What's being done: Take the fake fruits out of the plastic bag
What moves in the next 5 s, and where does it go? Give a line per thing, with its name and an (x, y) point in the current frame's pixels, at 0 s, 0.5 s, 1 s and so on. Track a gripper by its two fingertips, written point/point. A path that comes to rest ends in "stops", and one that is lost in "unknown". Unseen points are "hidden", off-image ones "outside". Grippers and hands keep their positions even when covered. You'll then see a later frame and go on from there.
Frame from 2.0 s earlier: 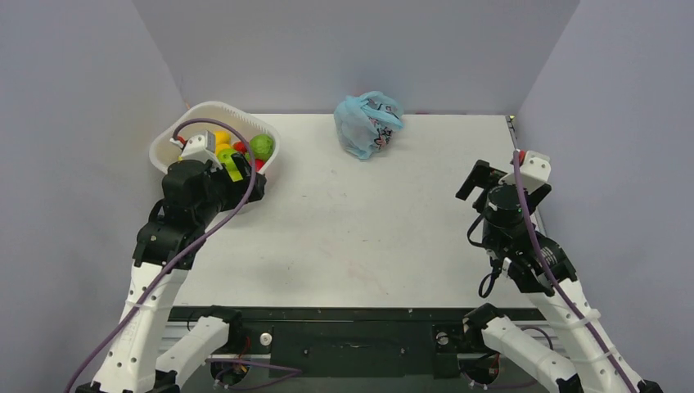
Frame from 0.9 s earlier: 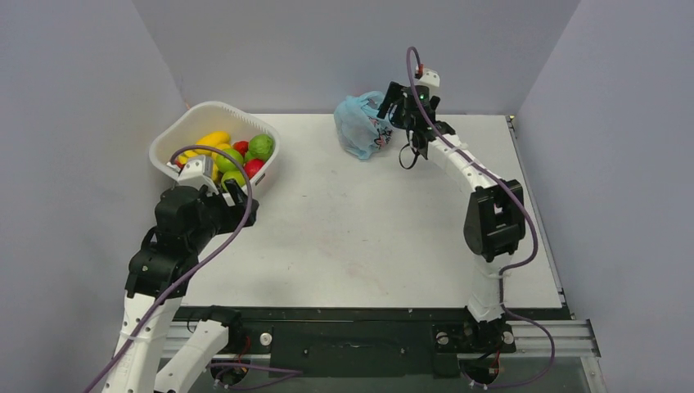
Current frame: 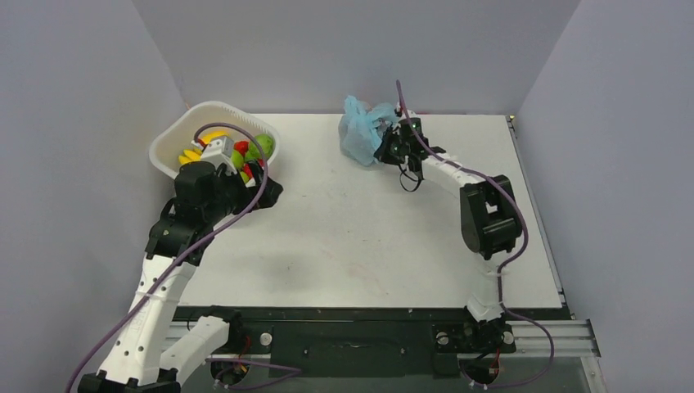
light blue plastic bag: (368, 131) (360, 204) (362, 222) (365, 221) (364, 224) (362, 227) (358, 223) (357, 230) (354, 232) stops
robot's left gripper: (249, 192)/(281, 186) (288, 209)/(316, 208) (311, 216)/(340, 220) (330, 212)/(338, 213) (334, 221)/(335, 221) (335, 220)/(336, 220) (314, 221)/(316, 221) (309, 232)/(313, 232) (319, 181)/(342, 187) (334, 201)/(347, 207) (345, 211)/(346, 211)
robot's right gripper: (374, 155)/(376, 156) (347, 231)/(349, 231) (361, 259)/(372, 255) (384, 213)/(403, 211) (363, 208)/(380, 199) (358, 213)/(365, 208) (396, 193)/(398, 193) (395, 202)/(397, 202) (393, 209)/(395, 208) (398, 214)/(401, 214) (401, 202)/(414, 201)

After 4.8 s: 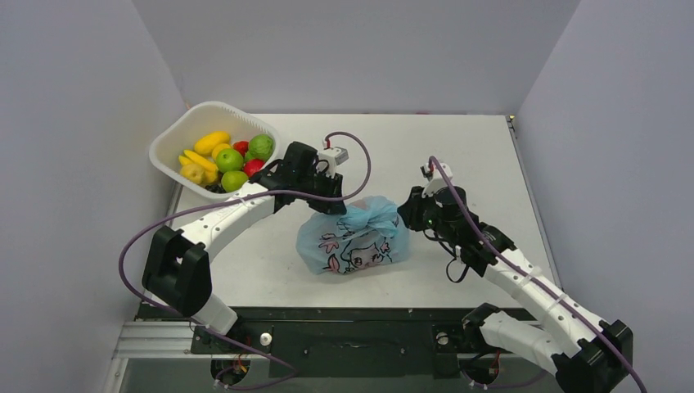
light blue plastic bag: (354, 237) (354, 238) (353, 241) (351, 241) (352, 227) (354, 219) (354, 216) stops
robot's left gripper: (341, 209)/(345, 211) (343, 212)/(344, 212) (344, 212)/(345, 212) (336, 206)/(338, 207) (315, 192)/(317, 193) (304, 182)/(306, 183) (313, 188)/(314, 189) (315, 189)/(316, 190) (317, 190)/(319, 191) (314, 189)/(321, 193) (324, 190)/(343, 204)
robot's right gripper: (399, 209)/(404, 208) (383, 206)/(396, 206) (362, 208)/(374, 211) (359, 207)/(370, 211) (365, 185)/(368, 185) (401, 188)/(402, 189) (393, 194)/(417, 196) (378, 167)/(410, 162) (355, 161)/(374, 155) (377, 169)/(380, 168) (379, 174)/(381, 174)

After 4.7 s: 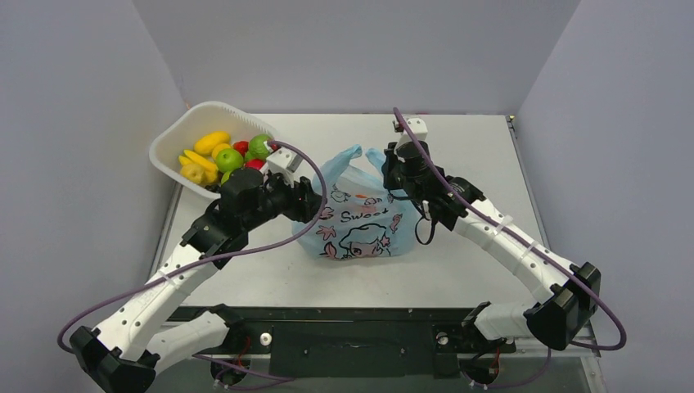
light blue plastic bag: (357, 212) (356, 211) (354, 211) (348, 181) (334, 156) (324, 212) stops
orange fake fruit: (362, 201) hidden hidden hidden hidden (346, 224) (344, 231) hidden (339, 228) hidden hidden
robot's left gripper: (311, 189)/(326, 198) (328, 169)/(352, 183) (332, 148)/(353, 158) (308, 112)/(310, 112) (277, 124)/(279, 123) (275, 212)/(277, 211) (279, 217)/(280, 217) (279, 222)/(280, 222) (278, 223)/(279, 222) (287, 229)/(294, 234) (316, 258)/(323, 266)
robot's right gripper: (382, 168)/(385, 168) (380, 178)/(383, 178) (383, 179)/(386, 179) (409, 142)/(411, 143) (416, 137)/(418, 138) (403, 211)/(412, 211) (353, 209)/(375, 197) (314, 234)/(320, 230) (339, 218)/(344, 216) (320, 240)/(330, 236) (297, 245)/(306, 244)

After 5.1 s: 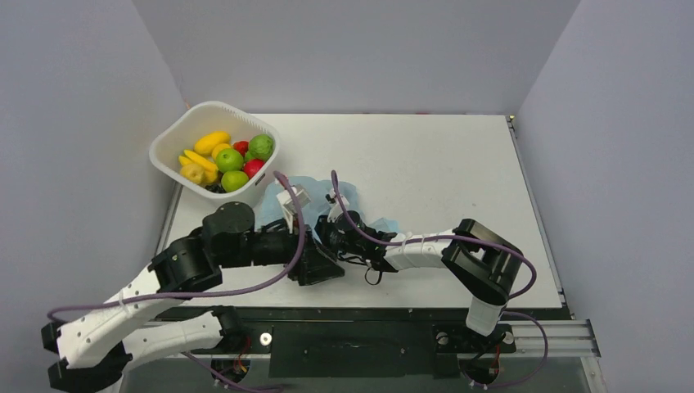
light blue plastic bag: (318, 217) (322, 219) (326, 221) (327, 224) (325, 226) (324, 225) (323, 225) (318, 229) (311, 230) (307, 229) (305, 227)
robot's left gripper: (337, 258)/(346, 269) (347, 253)/(356, 261) (281, 238)/(299, 238) (307, 227)/(321, 227) (377, 237)/(386, 244) (362, 236)/(373, 241) (322, 231)/(337, 233) (297, 229)/(316, 231) (312, 237)/(331, 245) (315, 277)/(333, 294) (298, 272)/(314, 287)
robot's right gripper: (295, 245)/(305, 244) (312, 235)/(322, 235) (346, 229)/(357, 230) (336, 241)/(347, 238) (349, 230)/(356, 230) (372, 232)/(378, 232) (368, 244)/(374, 244) (380, 256)/(394, 255) (375, 247)/(400, 239) (366, 268)/(388, 259) (368, 267)/(387, 260)

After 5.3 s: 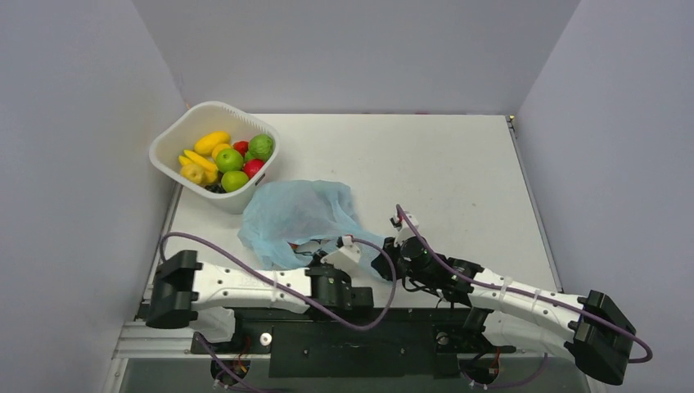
light blue plastic bag: (304, 225) (338, 211) (370, 217) (356, 229) (371, 232) (379, 233) (389, 242) (387, 241) (382, 232) (385, 218) (384, 209)
red fake fruit cluster: hidden (330, 219) (383, 221) (369, 239) (370, 242) (377, 244) (385, 249) (385, 248) (388, 233) (388, 221) hidden
robot's left gripper: (302, 269)/(304, 270) (293, 174)/(294, 174) (293, 177)/(295, 177) (273, 197)/(279, 196) (303, 223)/(307, 228) (363, 251)/(371, 256) (375, 240)/(386, 243) (374, 243)/(389, 247) (378, 238)/(389, 241) (360, 227)/(362, 227) (327, 247)/(328, 247)
robot's right gripper: (372, 263)/(375, 262) (405, 197)/(408, 197) (392, 236)/(394, 235) (380, 261)/(382, 260) (380, 248)/(383, 247) (394, 259)/(397, 259) (415, 282)/(418, 282) (416, 274)/(440, 277) (412, 263)/(434, 266) (421, 256)/(424, 256) (357, 260)/(359, 259)

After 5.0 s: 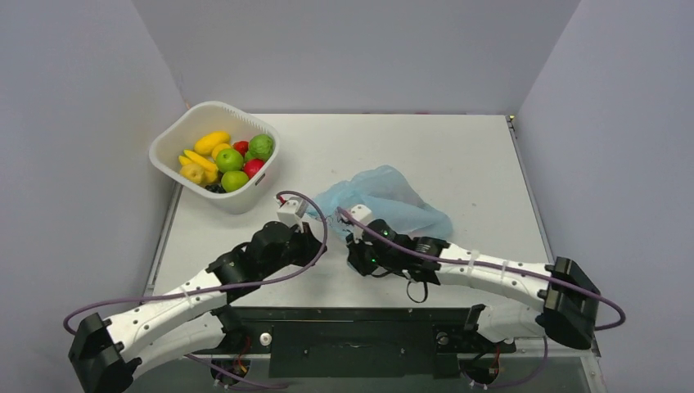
light blue plastic bag: (384, 208) (368, 227) (368, 229) (364, 227) (372, 233) (371, 228) (358, 209) (368, 221) (372, 225) (365, 229) (355, 224)
orange fake fruit: hidden hidden (373, 241) (373, 242) hidden hidden hidden (361, 231) (361, 233) (357, 238) (357, 241)
robot's left gripper: (324, 246)/(326, 246) (322, 256)/(325, 257) (354, 250)/(361, 253) (359, 243)/(367, 246) (361, 257)/(370, 259) (357, 260)/(366, 263) (319, 255)/(331, 258) (305, 218)/(328, 223) (296, 210)/(317, 226) (294, 218)/(297, 220) (302, 193)/(304, 194)
robot's right gripper: (348, 261)/(350, 260) (346, 297)/(350, 293) (385, 287)/(409, 285) (378, 249)/(411, 252) (408, 257)/(412, 258) (396, 257)/(399, 257) (381, 230)/(384, 228) (398, 240)/(421, 242) (384, 248)/(405, 249) (373, 261)/(397, 264) (385, 246)/(388, 246)

